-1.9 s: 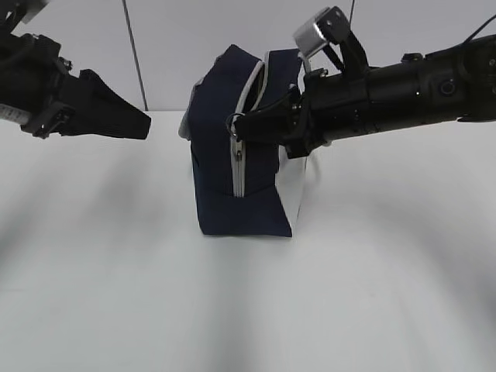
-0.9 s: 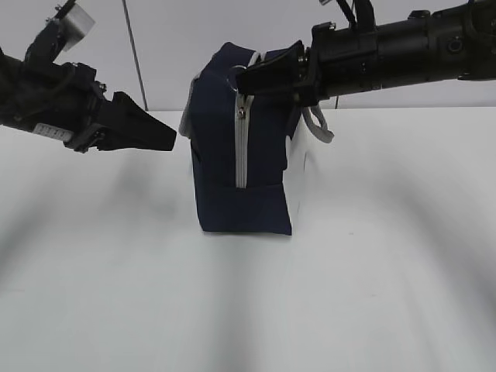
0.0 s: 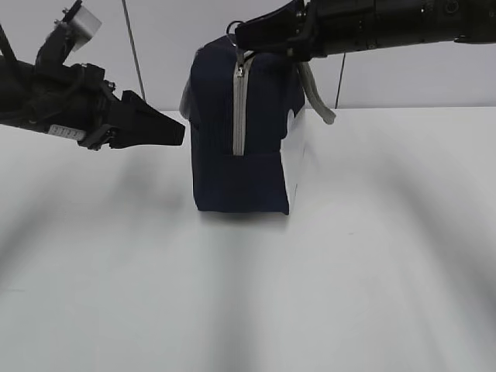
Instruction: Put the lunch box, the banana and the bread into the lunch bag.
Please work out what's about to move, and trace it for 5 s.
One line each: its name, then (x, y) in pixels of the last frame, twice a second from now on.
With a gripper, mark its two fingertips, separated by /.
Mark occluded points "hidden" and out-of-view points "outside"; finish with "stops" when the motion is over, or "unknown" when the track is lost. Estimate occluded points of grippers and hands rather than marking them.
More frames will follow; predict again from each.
navy and white lunch bag: (246, 122) (247, 130) (248, 128) (247, 132) (246, 133) (247, 135) (248, 137) (251, 145) (246, 147) (239, 140) (242, 135)
robot's left gripper: (171, 136)/(185, 136) (172, 129)/(186, 130) (174, 122)/(187, 124) (182, 105)/(198, 106) (194, 109)/(211, 109) (210, 105)/(224, 105) (215, 110)/(222, 110) (224, 120)/(227, 119) (218, 131)/(221, 131) (192, 118)/(196, 118) (201, 118)/(204, 118)
robot's right gripper: (240, 36)/(240, 36) (248, 34)/(248, 34) (251, 16)/(251, 16) (246, 23)/(246, 23) (245, 25)/(245, 25) (245, 26)/(245, 26) (245, 27)/(245, 27) (240, 30)/(240, 30) (237, 38)/(237, 38) (249, 29)/(249, 29) (253, 7)/(253, 7)

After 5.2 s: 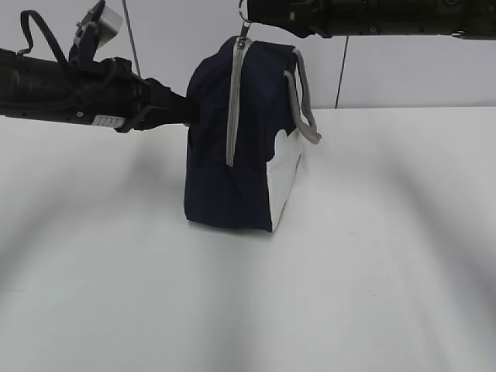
navy and white lunch bag: (243, 133) (243, 133) (245, 136) (244, 138) (242, 143) (242, 149) (243, 152) (242, 158) (243, 164) (245, 169) (245, 169)
robot's left gripper: (199, 114)/(200, 114) (200, 119)/(200, 119) (202, 129)/(202, 129) (203, 137)/(203, 137) (204, 145)/(204, 145) (202, 150)/(202, 150) (202, 159)/(202, 159) (200, 164)/(200, 164) (201, 174)/(201, 174) (203, 155)/(211, 156) (175, 55)/(188, 37)
robot's right gripper: (253, 7)/(253, 7) (254, 2)/(254, 2) outside (257, 4)/(257, 4) (240, 17)/(240, 17) (240, 37)/(240, 37) (253, 31)/(253, 31) (253, 41)/(253, 41) (259, 48)/(259, 48) (261, 57)/(261, 57) (261, 58)/(261, 58)

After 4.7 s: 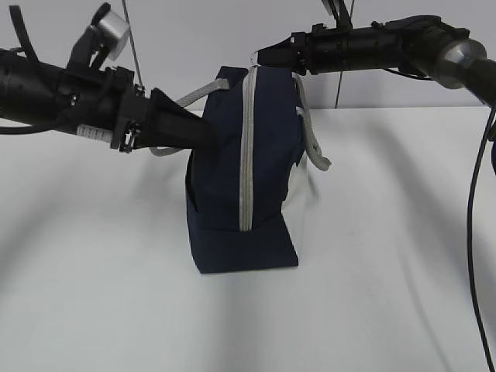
navy and white lunch bag: (245, 169) (245, 169) (245, 169) (246, 169) (247, 168) (248, 168) (251, 161) (252, 157) (252, 157) (253, 156) (247, 159)
robot's left gripper: (204, 142)/(216, 139) (184, 44)/(200, 29) (214, 63)/(235, 56) (220, 73)/(237, 67) (225, 75)/(241, 70) (231, 79)/(239, 76) (242, 70)/(243, 70) (244, 59)/(245, 59) (244, 59)/(245, 59) (244, 60)/(245, 60) (229, 60)/(257, 57)
robot's right gripper: (261, 58)/(261, 58) (261, 58)/(261, 58) (261, 58)/(261, 58) (261, 58)/(261, 58) (261, 58)/(261, 58) (261, 58)/(261, 58) (260, 56)/(260, 56) (264, 57)/(264, 57) (265, 81)/(265, 81) (266, 83)/(267, 84) (269, 76)/(282, 88)

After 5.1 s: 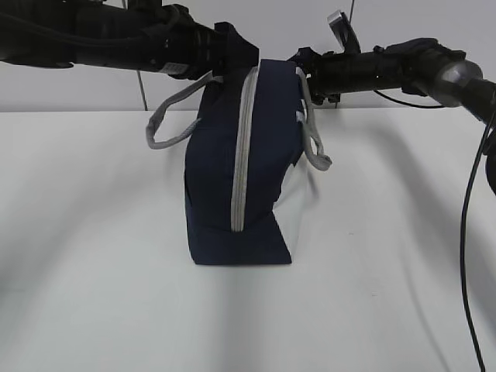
robot's left gripper: (228, 60)/(257, 56) (220, 48)/(250, 44) (217, 88)/(247, 87) (159, 132)/(193, 131) (81, 183)/(120, 186) outside outside stops
robot's right gripper: (269, 75)/(282, 87) (265, 28)/(277, 40) outside/(284, 8) outside (345, 33)/(377, 43) (329, 99)/(364, 99) (333, 138)/(368, 135) (353, 120)/(391, 117) (365, 112)/(405, 107) (375, 106)/(416, 101) (409, 87)/(453, 85)

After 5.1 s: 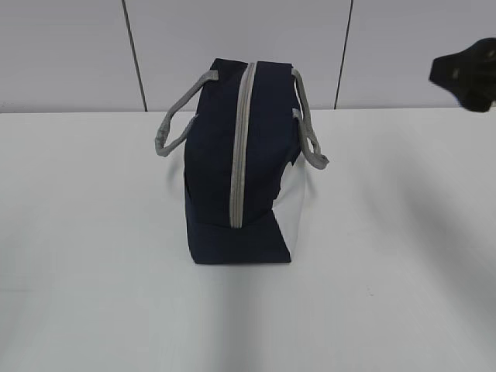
robot's right gripper: (429, 75)/(474, 74) outside (486, 92)/outside (483, 136)/outside (473, 175)/outside (490, 152)/outside outside outside stops

